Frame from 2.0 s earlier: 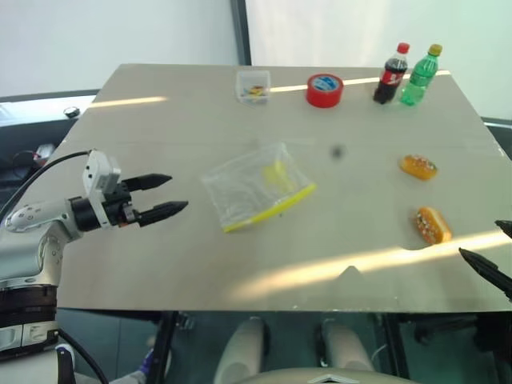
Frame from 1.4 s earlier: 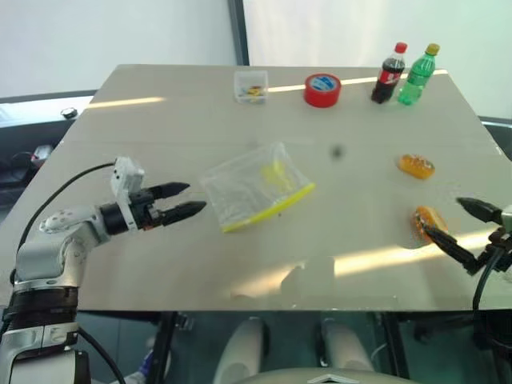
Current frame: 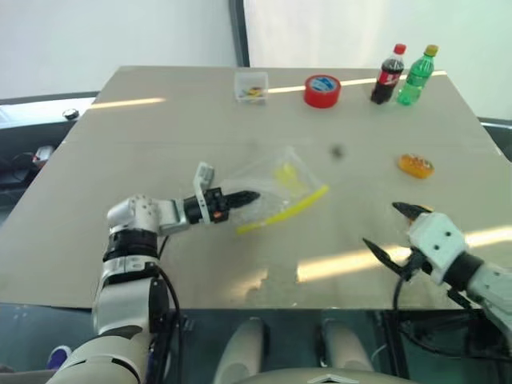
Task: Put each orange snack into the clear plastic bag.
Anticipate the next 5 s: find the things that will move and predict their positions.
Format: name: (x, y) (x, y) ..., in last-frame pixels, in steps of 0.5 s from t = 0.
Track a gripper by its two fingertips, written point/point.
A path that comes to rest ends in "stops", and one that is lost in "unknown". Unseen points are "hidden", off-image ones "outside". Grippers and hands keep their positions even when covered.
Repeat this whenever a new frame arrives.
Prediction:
clear plastic bag with yellow zipper: (270, 190) (278, 168) (279, 168) (290, 162) (296, 152) (299, 150) (300, 150) (302, 152) stops
left gripper: (260, 194)/(258, 197) (265, 171)/(263, 174) (265, 170)/(263, 173) (270, 170)/(272, 178) (276, 171)/(283, 186) (284, 175)/(287, 180) (286, 168)/(294, 185) (290, 178)/(293, 182) (277, 166)/(278, 169) stops
right gripper: (362, 238)/(392, 204) (322, 183)/(334, 149) (316, 178)/(312, 162) (326, 154)/(325, 148) (334, 140)/(336, 135) (330, 137)/(331, 132) (330, 138)/(331, 133) (330, 138)/(333, 134) (331, 168)/(347, 144) (315, 162)/(322, 157) (305, 163)/(309, 159)

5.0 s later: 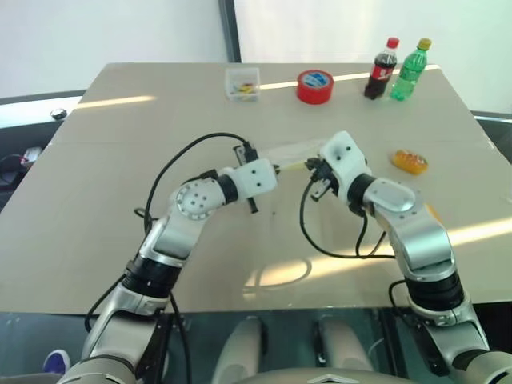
clear plastic bag with yellow zipper: (303, 154) (305, 154) (312, 160) (308, 161) (304, 160) (305, 157) (307, 157) (308, 157) (306, 160) (309, 163) (306, 166)
orange bread roll with sprinkles: (424, 220) (424, 220) (426, 220) (424, 220) (424, 220) hidden (426, 220) (407, 209) (339, 181) (315, 165) (317, 166)
left gripper: (279, 166)/(280, 170) (280, 166)/(281, 169) (287, 174)/(288, 178) (284, 175)/(284, 179) (279, 174)/(280, 178) (277, 171)/(278, 175) (279, 170)/(281, 173) (281, 170)/(282, 173) (285, 170)/(286, 174) (294, 178)/(294, 182) (281, 171)/(282, 175)
right gripper: (305, 163)/(309, 159) (302, 165)/(306, 162) (309, 165)/(313, 161) (312, 171)/(317, 159) (319, 180)/(332, 152) (359, 197)/(383, 171) (416, 230)/(440, 218) (405, 219)/(419, 212) (341, 191)/(353, 182) (315, 176)/(330, 166) (322, 178)/(338, 154)

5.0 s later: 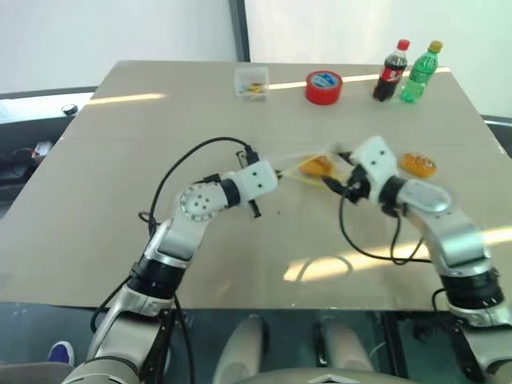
clear plastic bag with yellow zipper: (306, 166) (300, 166) (297, 166) (297, 166) (297, 166) (297, 166) (300, 165) (299, 164) (297, 166) (294, 167) (292, 166)
orange bread roll with sprinkles: (317, 166) (306, 170) (302, 170) (302, 170) (302, 170) (302, 170) (305, 170) (305, 169) (302, 170) (296, 170) (286, 169)
orange bread roll with sprinkles: (418, 165) (413, 162) (406, 159) (386, 162) (371, 163) (370, 157) (362, 158) (330, 188) (326, 186) (321, 181) (308, 169)
left gripper: (281, 171)/(282, 175) (272, 170)/(274, 174) (268, 172)/(270, 175) (267, 172)/(269, 176) (266, 172)/(268, 175) (268, 171)/(270, 174) (272, 168)/(274, 171) (273, 166)/(274, 169) (272, 168)/(274, 171) (276, 179)/(278, 182) (278, 185)/(280, 188)
right gripper: (322, 178)/(338, 154) (414, 174)/(424, 160) (402, 168)/(419, 155) (388, 167)/(407, 154) (370, 170)/(391, 159) (365, 169)/(383, 162) (365, 172)/(377, 166) (334, 202)/(346, 195) (331, 202)/(342, 194) (322, 190)/(334, 186) (307, 178)/(321, 170)

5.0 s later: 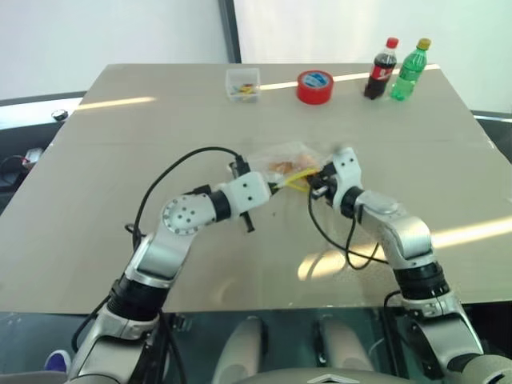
clear plastic bag with yellow zipper: (292, 166) (297, 167) (295, 167) (295, 166) (308, 149) (330, 123) (317, 148) (310, 161) (308, 166) stops
orange bread roll with sprinkles: (286, 169) (294, 164) (294, 164) (294, 163) (312, 149) (340, 127) (325, 148) (319, 162) (316, 168) stops
orange bread roll with sprinkles: (308, 169) (317, 166) (313, 171) (315, 169) (328, 151) (350, 125) (343, 149) (338, 164) (335, 170) stops
left gripper: (278, 185)/(280, 188) (272, 180)/(274, 183) (267, 166)/(271, 169) (268, 164)/(272, 167) (275, 147)/(278, 151) (286, 119)/(287, 123) (284, 152)/(285, 156) (287, 169)/(287, 173) (288, 174)/(288, 179) stops
right gripper: (307, 178)/(321, 170) (313, 182)/(335, 166) (338, 192)/(357, 171) (335, 186)/(341, 176) (350, 161)/(352, 156) (377, 126)/(378, 119) (343, 160)/(344, 153) (308, 175)/(309, 168) (291, 180)/(292, 172) stops

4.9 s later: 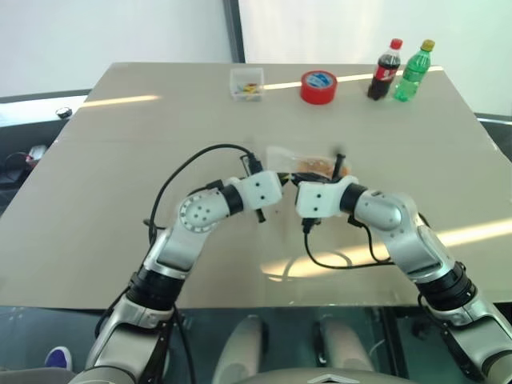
right gripper: (290, 178)/(291, 174) (287, 185)/(290, 171) (286, 181)/(287, 173) (289, 180)/(289, 174) (290, 178)/(290, 174) (291, 181)/(295, 166) (292, 176)/(293, 170) (289, 181)/(291, 168) (286, 186)/(290, 166) (288, 179)/(288, 171) (307, 182)/(307, 176)

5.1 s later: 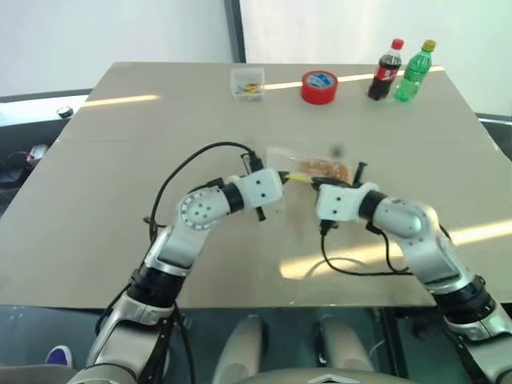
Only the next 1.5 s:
clear plastic bag with yellow zipper: (311, 168) (320, 151) (328, 135) (330, 124)
orange bread roll with sprinkles: (318, 169) (320, 161) (322, 153) (321, 134)
orange bread roll with sprinkles: (339, 173) (344, 157) (349, 142) (347, 129)
left gripper: (289, 173)/(289, 178) (286, 142)/(287, 147) (284, 112)/(285, 116) (283, 102)/(285, 106)
right gripper: (311, 183)/(311, 178) (341, 150)/(343, 143) (371, 116)/(374, 109) (382, 112)/(385, 106)

